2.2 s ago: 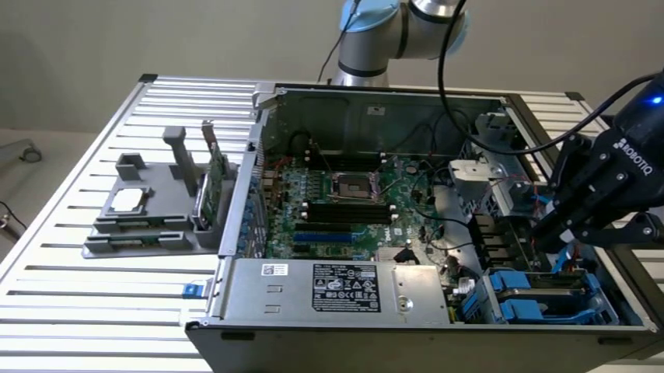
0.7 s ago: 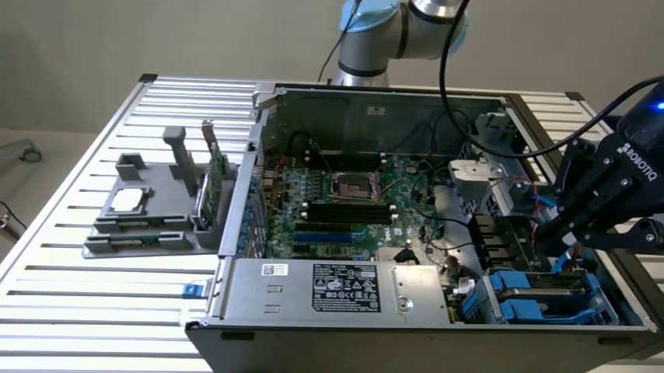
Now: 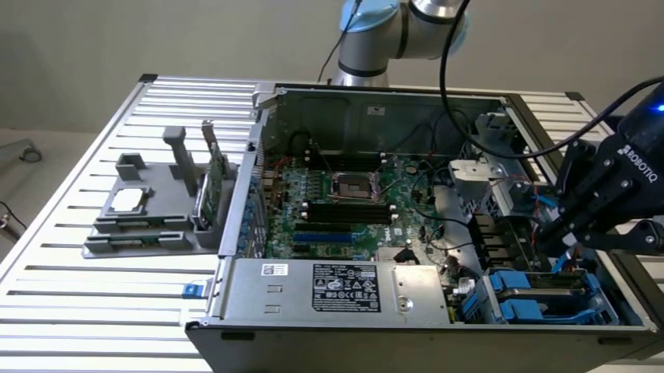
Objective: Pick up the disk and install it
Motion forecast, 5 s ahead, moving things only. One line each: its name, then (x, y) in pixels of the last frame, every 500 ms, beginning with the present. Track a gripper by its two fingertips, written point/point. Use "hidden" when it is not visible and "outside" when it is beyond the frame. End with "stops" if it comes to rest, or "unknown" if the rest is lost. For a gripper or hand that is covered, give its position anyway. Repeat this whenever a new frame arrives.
gripper: (548, 249)/(546, 244) (548, 254)/(546, 250) (547, 261)/(545, 256) (543, 265)/(541, 260) (541, 265)/(539, 260) (541, 265)/(539, 260) (543, 266)/(541, 261) (543, 267)/(541, 263) stops

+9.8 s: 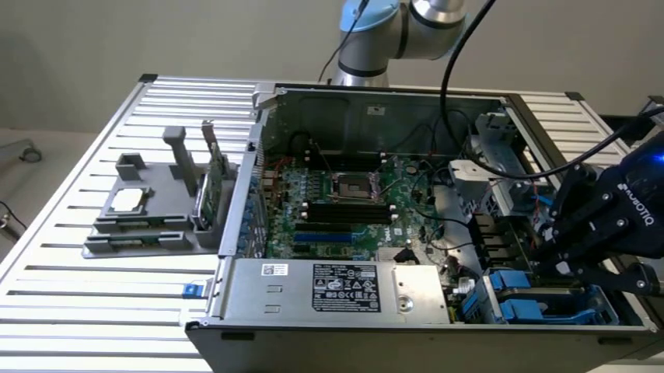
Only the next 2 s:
gripper: (543, 271)/(538, 258) (534, 268)/(530, 256) (524, 260)/(524, 259) (514, 258)/(514, 257) (511, 258)/(511, 257)

